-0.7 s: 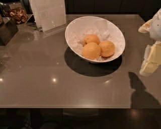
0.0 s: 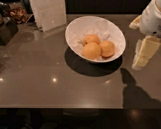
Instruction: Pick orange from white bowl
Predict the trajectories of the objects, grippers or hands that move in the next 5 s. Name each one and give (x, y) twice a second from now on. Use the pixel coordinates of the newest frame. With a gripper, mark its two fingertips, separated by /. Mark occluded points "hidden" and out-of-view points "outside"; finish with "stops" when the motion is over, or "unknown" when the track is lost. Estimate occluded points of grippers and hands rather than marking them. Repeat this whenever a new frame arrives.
robot gripper: (136, 68)/(130, 27) (130, 64)/(123, 25) (124, 60)/(116, 24) (120, 56)/(114, 25) (116, 52)/(111, 26) (112, 49)/(108, 28) (110, 48)/(107, 30) (108, 49)/(104, 33) (107, 53)/(102, 33) (107, 54)/(101, 34) (107, 55)/(102, 36)

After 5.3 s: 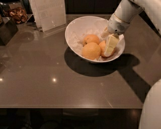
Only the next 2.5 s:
orange: (107, 49) (107, 49) (106, 49) (107, 48) (107, 48) (109, 42)
robot gripper: (107, 55)/(102, 37) (107, 57)/(103, 39) (107, 58)/(103, 41) (107, 57)/(105, 42) (106, 55)/(106, 42) (110, 51)/(109, 35)

